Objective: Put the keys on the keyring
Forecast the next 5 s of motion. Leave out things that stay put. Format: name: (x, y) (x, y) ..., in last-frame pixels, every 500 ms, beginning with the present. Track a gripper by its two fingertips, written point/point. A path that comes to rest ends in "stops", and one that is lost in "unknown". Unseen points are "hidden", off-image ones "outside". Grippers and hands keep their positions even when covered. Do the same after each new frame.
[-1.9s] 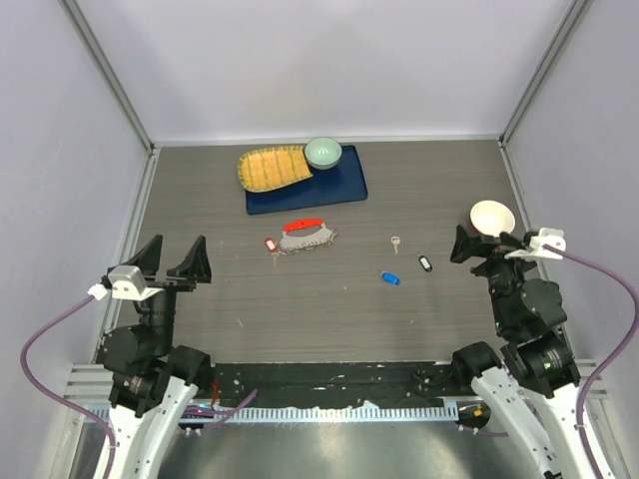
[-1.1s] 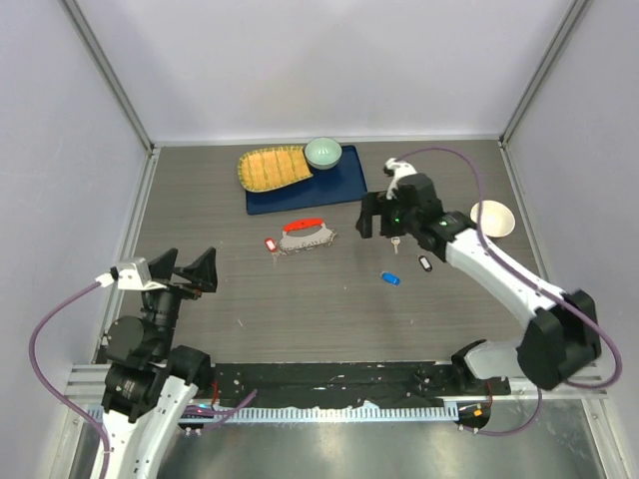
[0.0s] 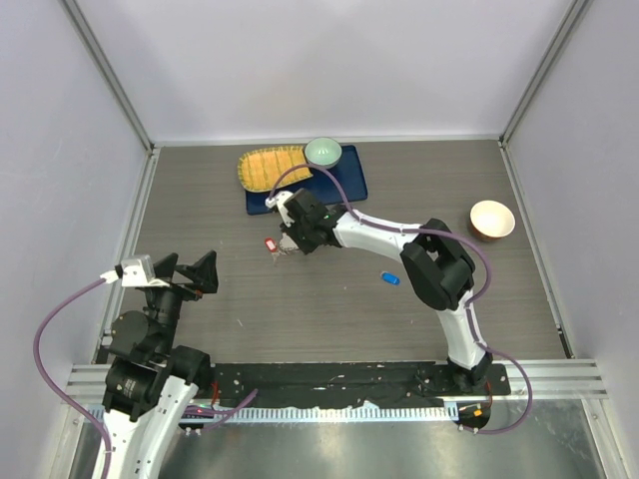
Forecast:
red-handled metal keyring holder: (306, 235) (306, 235) (305, 237) (301, 245) (313, 257) (306, 278) (297, 278) (313, 288) (321, 292) stops
key with red tag: (272, 249) (272, 249) (272, 250) (278, 256) (293, 271) (294, 301) (283, 305) (304, 320) (315, 326) stops
robot's left gripper: (177, 253)/(213, 249) (177, 253)/(213, 249) (178, 252)/(214, 250) (193, 249)/(229, 250) (231, 234)/(261, 246) (230, 231)/(261, 245) (198, 238)/(235, 245) (209, 239)/(244, 248) (213, 241)/(248, 251) stops
robot's right gripper: (301, 248)/(304, 245) (298, 248)/(300, 245) (300, 250)/(301, 249) (301, 247)/(301, 246) (311, 251)/(311, 251) (300, 269)/(300, 269) (280, 269)/(280, 268) (304, 295)/(304, 295) (306, 293)/(309, 283) (306, 295)/(309, 287) (309, 296)/(311, 292)

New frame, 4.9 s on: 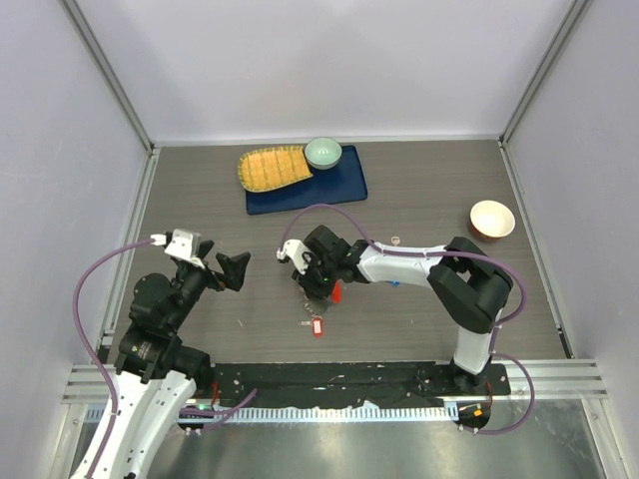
red-handled metal keyring holder: (321, 292) (318, 289) (311, 281) (316, 271) (322, 270) (324, 283) (325, 289) (327, 294) (328, 299) stops
key with red tag: (315, 326) (314, 323) (313, 314) (303, 294) (315, 294) (326, 309) (330, 319) (332, 329) (332, 332) stops
robot's left gripper: (214, 242)/(249, 252) (215, 242)/(250, 252) (235, 244)/(265, 258) (272, 222)/(295, 244) (306, 243)/(324, 261) (304, 279)/(321, 293) (311, 288)/(324, 305) (305, 281)/(315, 294) (319, 294)/(324, 308) (327, 303)/(328, 305) (327, 304)/(328, 308)
robot's right gripper: (309, 296)/(311, 292) (309, 294)/(309, 294) (314, 278)/(314, 278) (323, 261)/(323, 261) (330, 265)/(330, 265) (329, 282)/(329, 282) (328, 291)/(328, 291) (330, 300)/(330, 300) (331, 305)/(331, 305) stops

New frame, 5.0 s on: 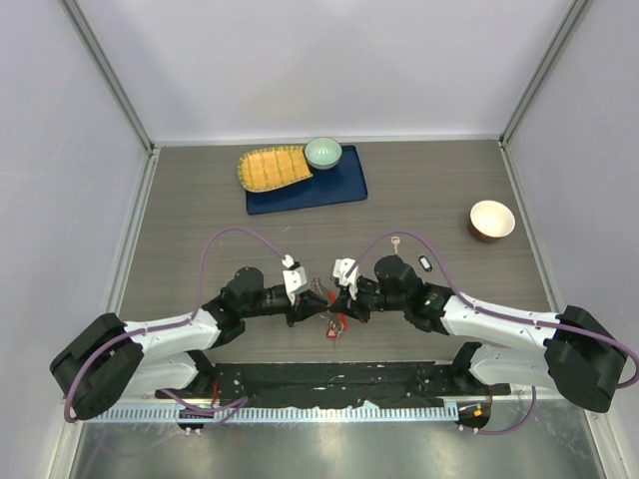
red-handled metal keyring holder: (329, 302) (327, 302) (326, 302) (324, 296) (321, 292) stops
key with red tag: (332, 334) (339, 330) (345, 326) (342, 324) (339, 324) (337, 322) (336, 321) (336, 321) (336, 321) (336, 321) (341, 319)
key with blue tag: hidden hidden hidden (390, 277) (390, 277) (390, 277) (390, 277) (390, 277) (390, 277) (389, 278) (369, 280)
robot's left gripper: (327, 304)/(328, 307) (327, 306)/(327, 308) (324, 304)/(324, 304) (318, 301)/(318, 302) (316, 301)/(316, 302) (313, 296)/(313, 296) (312, 296)/(312, 296) (312, 296)/(312, 296) (311, 296)/(312, 297) (312, 297)/(312, 297) (317, 295)/(317, 295)
robot's right gripper: (331, 307)/(331, 307) (331, 308)/(331, 308) (328, 307)/(332, 295) (338, 274)/(365, 256) (369, 265)/(393, 260) (383, 273)/(393, 269) (382, 268)/(389, 265) (381, 268)/(387, 264) (381, 273)/(385, 271) (381, 273)/(381, 273) (367, 271)/(367, 271)

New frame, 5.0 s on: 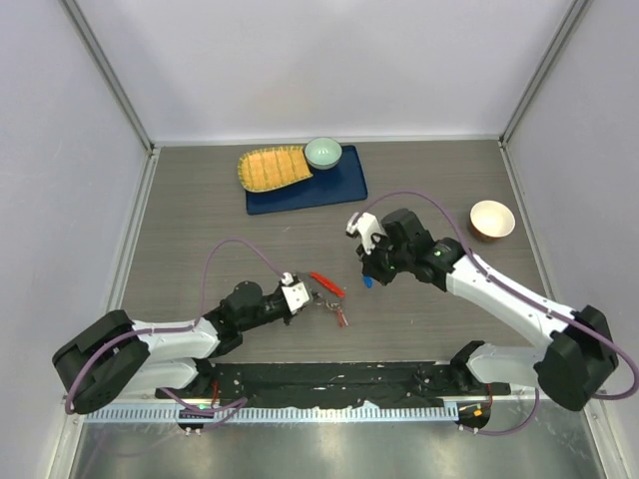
red-handled metal keyring holder: (321, 290) (330, 285) (335, 289) (335, 294) (335, 297) (335, 297) (334, 297) (333, 301) (334, 305) (334, 308) (334, 312)
key with red tag: (341, 318) (352, 306) (353, 314) (353, 319) (353, 320) (353, 323) (353, 321) (354, 323) (355, 325) (354, 329) (345, 345)
key with blue tag: (367, 280) (356, 285) (352, 294) (349, 301) (348, 301) (347, 302) (346, 304) (346, 306) (348, 307) (351, 308) (352, 311)
robot's left gripper: (318, 295)/(318, 295) (329, 286)/(329, 287) (333, 291)/(333, 291) (334, 296)/(334, 296) (335, 299)/(335, 299) (335, 299)/(335, 299) (335, 300)/(335, 300) (336, 303)/(337, 303) (338, 306)/(338, 306) (338, 311)/(338, 311) (339, 313)/(339, 313)
robot's right gripper: (365, 272)/(365, 272) (356, 276)/(356, 276) (350, 289)/(350, 289) (348, 294)/(348, 294) (347, 296)/(347, 296) (346, 297)/(346, 297) (346, 299)/(346, 299) (346, 302)/(346, 302) (348, 304)/(348, 304) (347, 310)/(347, 310) (343, 312)/(343, 312)

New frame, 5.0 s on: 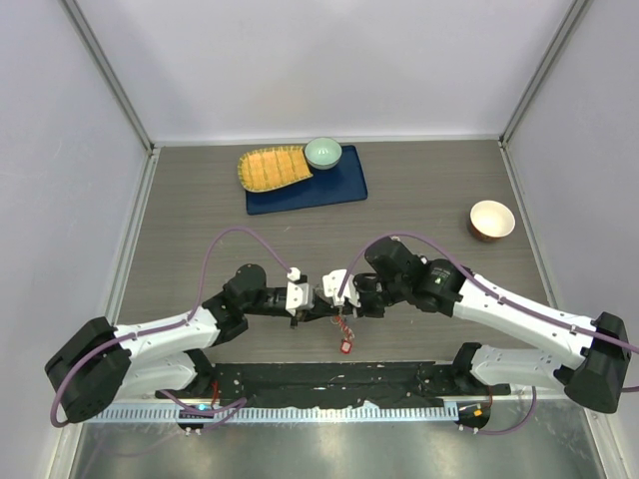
red-handled metal keyring holder: (334, 312) (334, 310) (326, 310) (331, 306) (334, 293) (336, 283) (336, 281) (335, 280) (340, 286) (340, 287) (346, 301)
key with red tag: (345, 345) (350, 332) (345, 329) (337, 328) (345, 320) (353, 313) (353, 311) (352, 304) (339, 309) (333, 310) (336, 314)
key with blue tag: (352, 311) (351, 309) (347, 309) hidden (343, 295) (345, 292) (345, 290) (344, 290) (348, 284) (347, 289) (347, 305)
robot's left gripper: (339, 313)/(339, 313) (337, 302)/(337, 302) (326, 297)/(326, 297) (329, 293)/(329, 293) (332, 283)/(332, 284) (334, 280)/(334, 280) (334, 279)/(334, 279) (334, 276)/(335, 276) (324, 266)/(334, 287) (315, 266)/(329, 289) (311, 283)/(323, 300)
robot's right gripper: (343, 312)/(343, 312) (341, 306)/(341, 306) (336, 300)/(336, 300) (332, 306)/(332, 306) (340, 289)/(347, 273) (342, 275)/(346, 263) (340, 282)/(341, 273) (338, 280)/(339, 278) (344, 275)/(344, 275) (351, 275)/(351, 275) (348, 292)/(348, 292)

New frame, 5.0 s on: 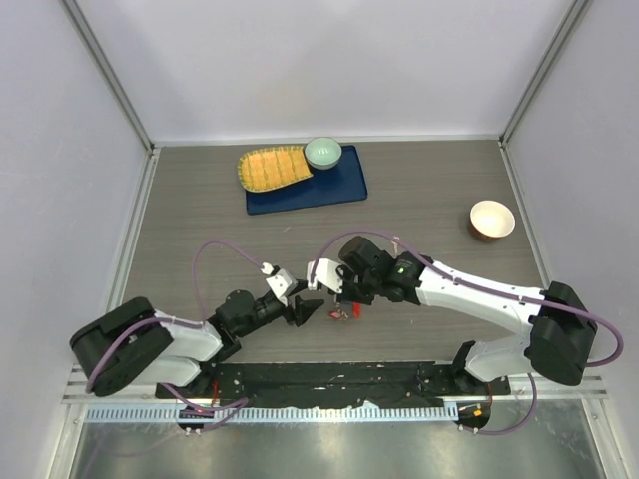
key with red tag: (336, 314) (338, 323) (341, 322) (342, 323) (342, 323) (342, 323) (340, 323) (343, 326) (347, 330) (345, 332) (340, 322)
robot's left gripper: (312, 283)/(324, 299) (326, 281)/(335, 293) (337, 290)/(341, 298) (341, 293)/(343, 299) (340, 294)/(342, 301) (340, 293)/(342, 299) (340, 293)/(342, 299) (342, 295)/(344, 299) (345, 299)/(345, 299) (337, 293)/(338, 294) (338, 289)/(338, 289)

